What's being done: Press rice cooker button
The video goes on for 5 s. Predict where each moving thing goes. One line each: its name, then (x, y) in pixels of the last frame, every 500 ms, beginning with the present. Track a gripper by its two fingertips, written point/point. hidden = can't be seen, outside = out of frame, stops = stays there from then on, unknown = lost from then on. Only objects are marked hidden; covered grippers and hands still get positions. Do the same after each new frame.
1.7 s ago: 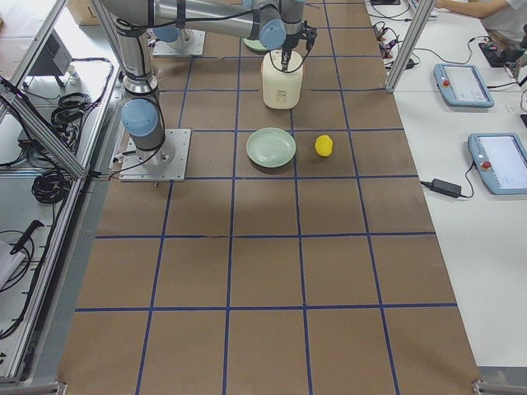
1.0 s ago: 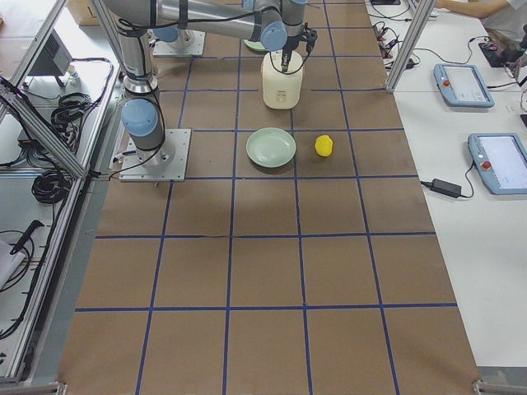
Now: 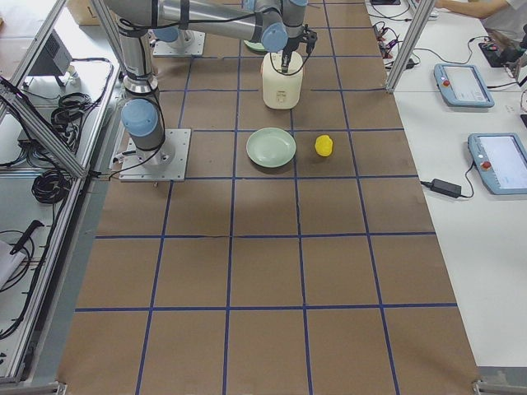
cream rice cooker: (282, 79) (282, 75) (282, 70) stops
black robot gripper: (283, 73)/(286, 72) (287, 67)/(290, 66) (292, 61)/(294, 60) (294, 57)/(296, 56) (290, 58)/(292, 57) stops

